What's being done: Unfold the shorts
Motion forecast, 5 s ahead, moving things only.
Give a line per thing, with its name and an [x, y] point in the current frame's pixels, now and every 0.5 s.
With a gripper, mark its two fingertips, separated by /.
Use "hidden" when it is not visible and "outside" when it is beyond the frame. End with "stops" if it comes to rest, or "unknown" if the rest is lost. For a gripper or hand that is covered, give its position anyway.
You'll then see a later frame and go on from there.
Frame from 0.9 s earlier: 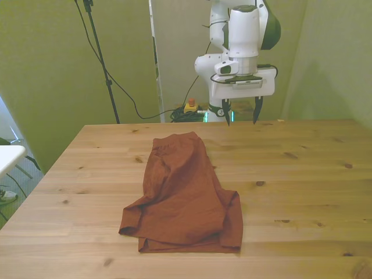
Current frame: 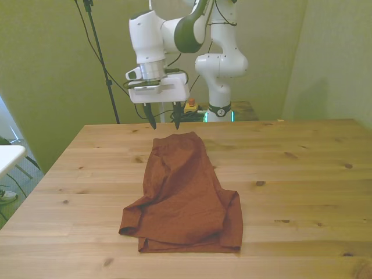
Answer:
rust-orange shorts: [183, 199] [183, 199] [183, 199] [183, 199] [184, 199] [184, 199] [185, 199] [185, 199] [188, 197] [195, 194] [199, 193]
gripper: [156, 127]/[177, 127] [141, 139]/[159, 138] [151, 139]/[168, 132] [151, 143]/[168, 134] [157, 148]/[175, 139] [161, 146]/[175, 139] [166, 144]/[172, 140] [172, 136]/[172, 135] [196, 125]/[196, 125] [243, 132]/[243, 132] [255, 141]/[258, 138]

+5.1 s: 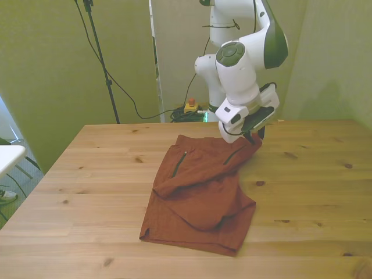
rust-orange shorts: [199, 193] [199, 193] [199, 193] [199, 193] [199, 193] [200, 193] [201, 193] [202, 194] [215, 195] [226, 198] [231, 199]
gripper: [254, 142]/[260, 138] [199, 148]/[218, 143] [162, 174]/[186, 178] [163, 183]/[184, 192] [166, 187]/[184, 194] [168, 188]/[178, 192] [191, 189]/[192, 189] [239, 193]/[239, 193] [287, 202]/[287, 202] [320, 211]/[320, 211] [339, 210]/[347, 207]

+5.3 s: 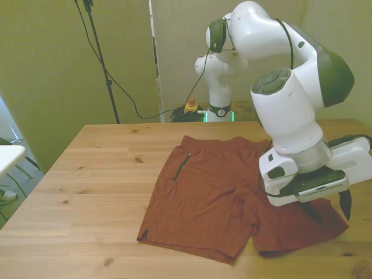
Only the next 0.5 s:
gripper: [320, 220]/[338, 216] [237, 178]/[267, 179]

